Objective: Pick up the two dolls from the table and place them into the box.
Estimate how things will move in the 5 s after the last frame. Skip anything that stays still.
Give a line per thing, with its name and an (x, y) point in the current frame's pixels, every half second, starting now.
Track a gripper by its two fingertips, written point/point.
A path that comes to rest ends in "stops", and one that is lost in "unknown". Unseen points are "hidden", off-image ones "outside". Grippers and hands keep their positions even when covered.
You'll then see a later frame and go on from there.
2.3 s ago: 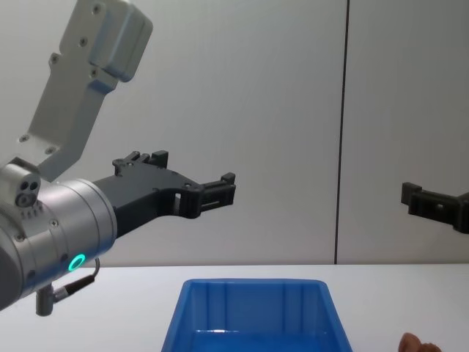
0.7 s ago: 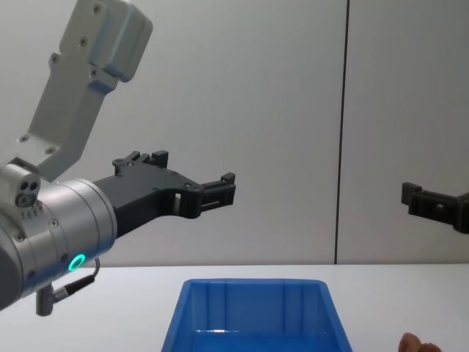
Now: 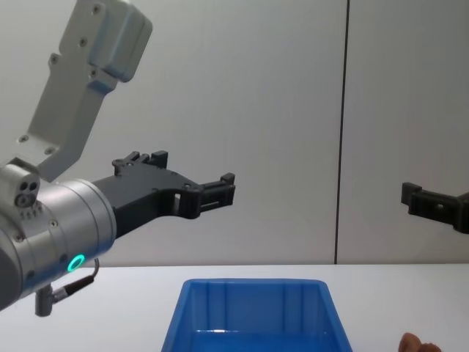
robot's left gripper: (162, 160)/(225, 182) (119, 180)/(182, 201) (65, 240)/(131, 260) (40, 313)/(104, 333) outside outside outside outside outside outside (60, 279)/(71, 281)

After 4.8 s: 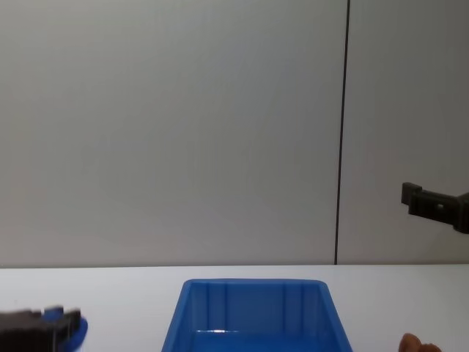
blue rounded toy: (63, 331) (85, 247) (136, 204) (197, 208) (248, 224) hidden hidden hidden hidden hidden hidden
robot's left gripper: (60, 317)/(73, 319) (79, 225)/(89, 226) (133, 186)/(141, 185) (200, 185)/(207, 184) (263, 220)/(270, 220) (306, 264)/(327, 270) (302, 260)/(340, 272) (265, 229)/(307, 236) (210, 219)/(257, 225) (140, 238)/(192, 248) (101, 252)/(156, 266)

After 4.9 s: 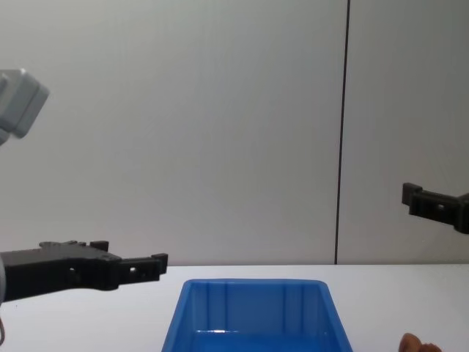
brown toy lion: (418, 349) (418, 349) (418, 349) (418, 349) (418, 349) (418, 349) hidden (418, 349) (418, 349) (416, 344) (414, 339)
robot's left gripper: (105, 250)/(160, 264) (91, 255)/(147, 269) (86, 256)/(143, 271) stops
robot's right gripper: (406, 198)/outside (425, 216)/outside (445, 279)/outside (453, 335)/outside (434, 340)/outside (415, 344)/outside (402, 350)/(464, 334) outside/(451, 345) outside outside outside

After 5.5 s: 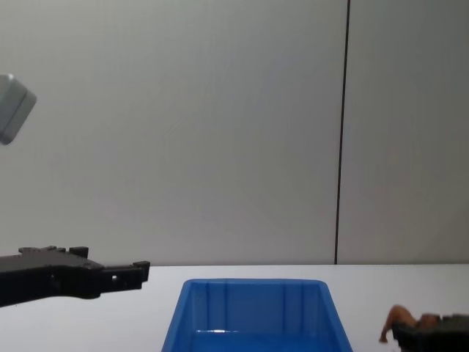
brown toy lion: (412, 333) (376, 263) (339, 193) (310, 214) (295, 292) (278, 340) (269, 340) stops
robot's right gripper: (399, 333)/(424, 326) (380, 257)/(404, 250) (325, 188)/(348, 184) (291, 196)/(314, 195) (284, 243)/(308, 240) (270, 263)/(317, 256) (271, 248)/(327, 241) (318, 217)/(375, 213) (330, 236)/(389, 231) (354, 257)/(415, 251) (377, 256)/(439, 250)

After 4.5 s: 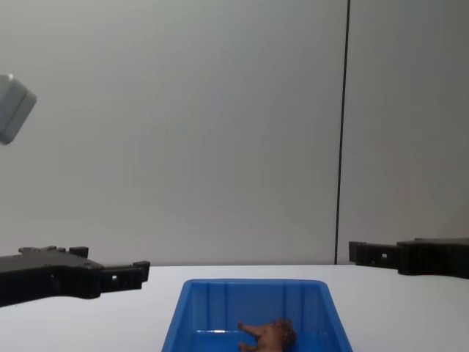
pink toy pig: hidden hidden hidden hidden hidden hidden hidden hidden hidden (451, 326) (410, 283)
robot's right gripper: (354, 257)/(415, 251) (377, 256)/(439, 250) (414, 272)/outside (457, 302)/outside outside outside outside outside outside (465, 351)/outside (420, 285)/(442, 284)

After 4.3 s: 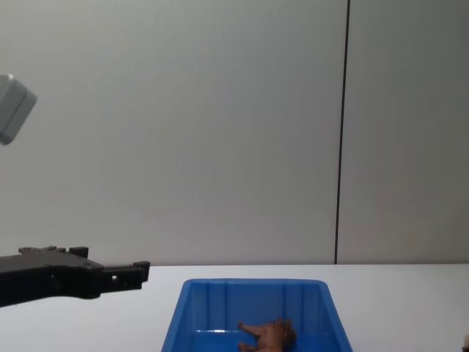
pink toy pig: (468, 344) (426, 300) (385, 256) (344, 213) (289, 238) (240, 262) (232, 269) (239, 318) (243, 348) hidden hidden
robot's right gripper: outside (442, 316)/(465, 316) (387, 249)/(408, 249) (322, 212)/(341, 212) (254, 233)/(272, 234) (219, 266)/(238, 266) (211, 275)/(230, 276) (240, 280)/(259, 281) (247, 294)/(285, 295) (242, 282)/(295, 283) (248, 221)/(299, 224)

